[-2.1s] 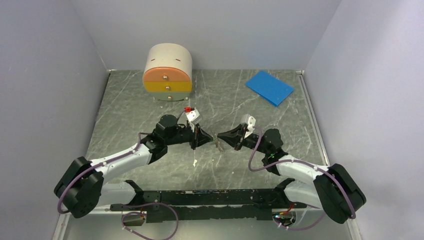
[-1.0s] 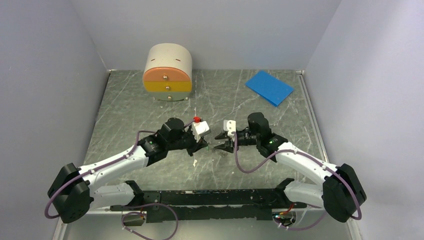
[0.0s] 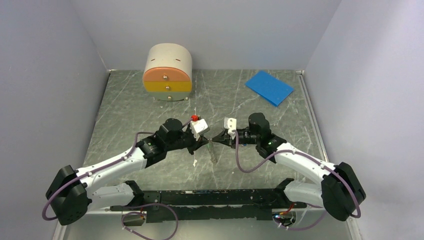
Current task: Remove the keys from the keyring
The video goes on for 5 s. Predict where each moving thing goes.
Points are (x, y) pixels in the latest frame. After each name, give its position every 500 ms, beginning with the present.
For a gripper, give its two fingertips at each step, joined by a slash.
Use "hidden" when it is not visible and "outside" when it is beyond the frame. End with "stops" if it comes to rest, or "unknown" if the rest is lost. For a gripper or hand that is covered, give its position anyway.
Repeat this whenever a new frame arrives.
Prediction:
robot's right gripper: (212, 139)/(212, 139) (215, 138)/(215, 137) (216, 138)/(216, 137) (217, 142)/(219, 132) (214, 148)/(214, 137) (212, 147)/(211, 142) (211, 143)/(211, 142) (211, 140)/(211, 140) (214, 138)/(215, 138) (216, 143)/(217, 140) (215, 147)/(218, 134)

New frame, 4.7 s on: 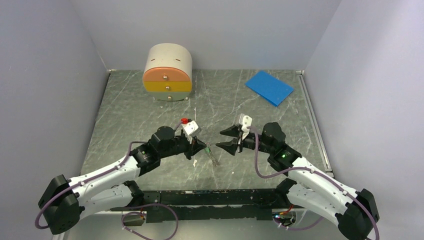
flat metal keyring: (212, 155) (210, 154) (209, 155) (209, 156) (210, 156) (210, 155) (213, 151) (221, 147) (227, 143) (221, 135) (215, 130)
key with green tag: (207, 150) (207, 152) (207, 153) (207, 153) (205, 152) (203, 152) (203, 155) stops
robot's left gripper: (206, 145)/(206, 145) (206, 147)/(206, 147) (207, 148)/(207, 148) (207, 148)/(207, 148) (207, 148)/(207, 148) (202, 148)/(202, 148) (202, 151)/(202, 151) (204, 152)/(204, 152) (196, 140)/(204, 143) (166, 127)/(182, 128) (140, 128)/(160, 130)
robot's right gripper: (216, 143)/(220, 133) (214, 151)/(215, 141) (211, 150)/(211, 141) (210, 149)/(210, 147) (211, 150)/(211, 149) (211, 147)/(211, 146) (214, 141)/(214, 141) (228, 132)/(228, 132) (232, 134)/(233, 134) (225, 124)/(225, 123) (212, 117)/(216, 114)

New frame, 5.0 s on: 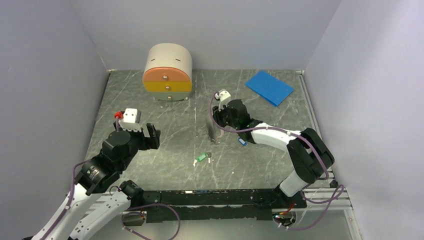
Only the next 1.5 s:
robot's left gripper: (139, 129)/(159, 130) (133, 128)/(153, 129) (119, 129)/(141, 129) (113, 135)/(134, 133)
robot's right gripper: (212, 117)/(216, 115) (221, 112)/(238, 105) (277, 111)/(299, 111) (291, 126)/(315, 125)

